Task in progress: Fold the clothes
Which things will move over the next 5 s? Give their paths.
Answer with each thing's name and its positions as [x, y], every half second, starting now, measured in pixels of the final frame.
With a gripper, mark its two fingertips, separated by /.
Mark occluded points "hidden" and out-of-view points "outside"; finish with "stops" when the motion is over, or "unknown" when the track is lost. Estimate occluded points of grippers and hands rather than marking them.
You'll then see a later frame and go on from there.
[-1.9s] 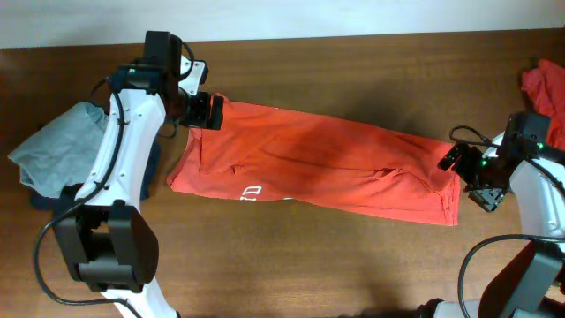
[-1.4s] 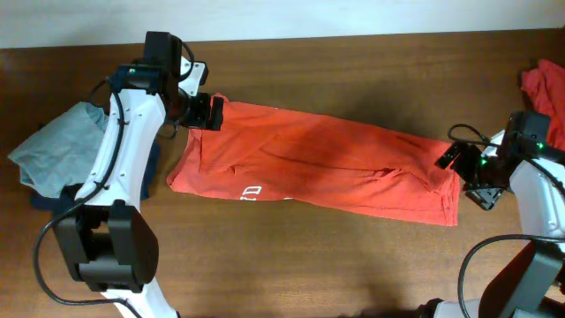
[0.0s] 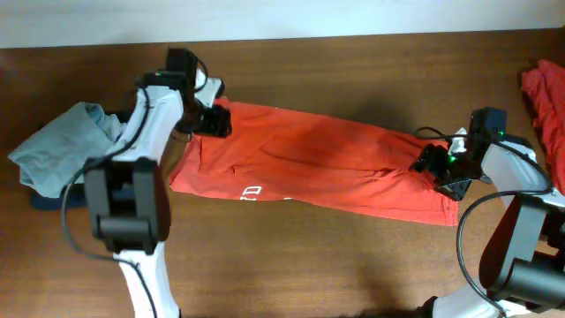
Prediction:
robot's left gripper: [206, 130]/[232, 132] [210, 134]/[216, 135] [213, 135]/[213, 135] [213, 135]/[213, 135] [213, 135]/[213, 135] [213, 135]/[213, 135] [213, 135]/[213, 135] [213, 135]/[213, 135] [213, 135]/[213, 135] [208, 140]/[215, 141] [186, 93]/[210, 95]
robot's right gripper: [410, 169]/[434, 188] [420, 173]/[447, 192] [435, 180]/[454, 195] [426, 178]/[440, 195] [425, 182]/[434, 198] [426, 183]/[440, 204] [433, 176]/[442, 194] [438, 189]/[439, 191] [459, 176]/[465, 182] [461, 172]/[476, 191] [475, 168]/[494, 193]

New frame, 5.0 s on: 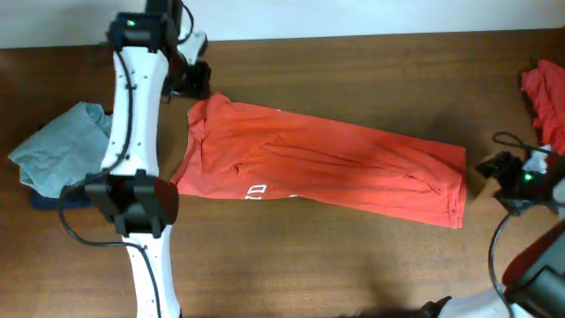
orange-red soccer T-shirt: [315, 162] [315, 162] [315, 162] [331, 162] [371, 164] [347, 164] [323, 163] [309, 163] [309, 163] [309, 163] [309, 170]
robot's left gripper: [186, 93]/[210, 95] [173, 68]/[205, 71] [174, 68]/[206, 71] [146, 53]/[183, 57] [106, 44]/[152, 46] [104, 38]/[151, 40] [104, 38]/[151, 40] [105, 42]/[152, 44] [107, 49]/[153, 50] [115, 51]/[156, 53] [197, 87]/[218, 91]
robot's right gripper: [475, 168]/[494, 193] [446, 166]/[462, 186] [442, 181]/[448, 188] [453, 187]/[453, 188] [515, 153]/[515, 154] [343, 105]/[343, 105] [264, 128]/[279, 128] [315, 118]/[327, 118] [277, 171]/[277, 170] [291, 149]/[292, 149] [322, 185]/[322, 185]

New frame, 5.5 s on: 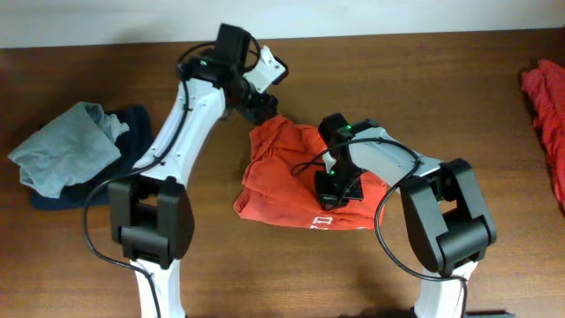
orange-red soccer T-shirt: [309, 178] [310, 180] [308, 180] [306, 180] [306, 180] [307, 181] [306, 181] [304, 182] [301, 183] stops
robot's left gripper: [258, 98]/[276, 112] [275, 124]/[285, 134] [255, 129]/[255, 129] [214, 127]/[238, 135] [225, 178]/[247, 179] [250, 199]/[250, 199] [237, 215]/[237, 215] [218, 198]/[231, 197] [238, 140]/[260, 146] [243, 149]/[244, 149] [199, 135]/[218, 139]
robot's right gripper: [325, 209]/[325, 209] [326, 209]/[327, 209] [327, 209]/[327, 209] [328, 201]/[329, 201] [333, 169]/[341, 170] [334, 157]/[339, 158] [351, 154]/[357, 156] [366, 157]/[375, 161] [350, 195]/[364, 197] [363, 209]/[363, 209] [368, 211]/[368, 211]

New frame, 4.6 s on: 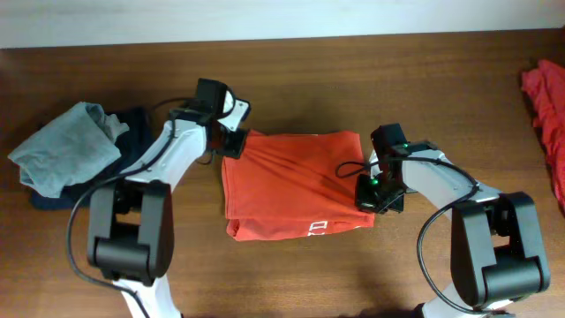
orange-red soccer T-shirt: [296, 185] [301, 187] [301, 187] [301, 188] [308, 189] [347, 179] [336, 184] [311, 191] [305, 195] stops
robot's left gripper: [236, 145]/[237, 145] [200, 135]/[219, 140] [217, 154]/[236, 158] [211, 135]/[229, 139] [169, 120]/[218, 135] [163, 119]/[214, 134] stops
robot's right gripper: [364, 209]/[364, 209] [365, 211]/[368, 211] [366, 160]/[387, 167] [356, 170]/[373, 175] [371, 184]/[372, 184] [372, 150]/[373, 150] [322, 170]/[323, 170] [306, 167]/[310, 166] [281, 193]/[283, 193] [268, 179]/[288, 172] [270, 175]/[285, 169]

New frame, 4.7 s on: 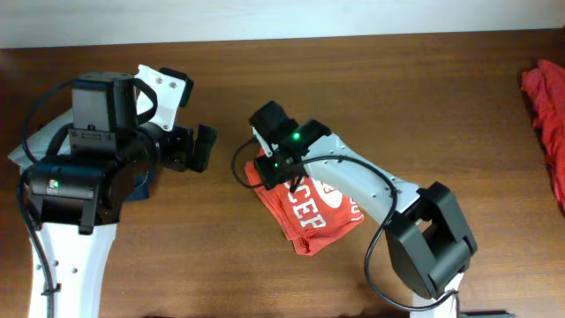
orange-red soccer T-shirt: [305, 196] [306, 197] [284, 205] [279, 206] [279, 205] [271, 210] [271, 210] [285, 209] [309, 206] [323, 204] [324, 205]
robot's left gripper: [163, 119]/[214, 134] [163, 119]/[214, 134] [163, 119]/[214, 134] [163, 119]/[214, 134] [162, 116]/[213, 131] [152, 115]/[206, 129] [159, 112]/[212, 127] [171, 116]/[219, 129] [181, 118]/[227, 130] [270, 166]/[275, 168] [270, 191]/[271, 191]
robot's right gripper: [263, 176]/[284, 167] [283, 174]/[284, 173] [257, 179]/[258, 179] [247, 211]/[260, 205] [256, 184]/[257, 184] [225, 218]/[225, 218] [318, 172]/[319, 172] [324, 203]/[325, 203] [369, 196]/[369, 196] [362, 183]/[362, 183] [359, 213]/[359, 213]

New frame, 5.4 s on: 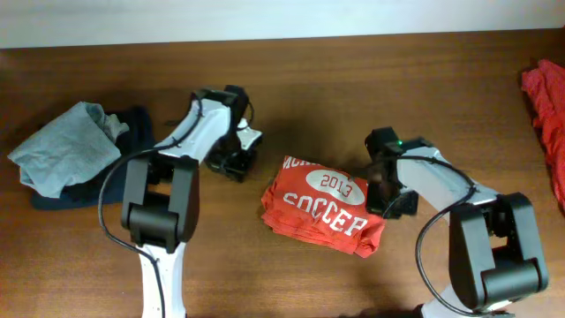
orange-red soccer T-shirt: [326, 206] [326, 206] [329, 208] [332, 210] [337, 211] [339, 211] [339, 211] [339, 211] [342, 215] [346, 216] [351, 217]
robot's left gripper: [242, 182]/[243, 182] [260, 154]/[261, 155] [279, 206]/[284, 208] [258, 213]/[265, 216] [252, 193]/[265, 196] [251, 177]/[280, 184] [263, 194]/[290, 195] [288, 196]/[316, 197] [309, 203]/[331, 199] [312, 205]/[332, 198] [322, 216]/[341, 208]
robot's right gripper: [386, 215]/[386, 215] [355, 194]/[359, 195] [351, 206]/[357, 207] [363, 233]/[364, 233] [374, 234]/[374, 234] [354, 198]/[364, 199] [349, 203]/[349, 203] stops

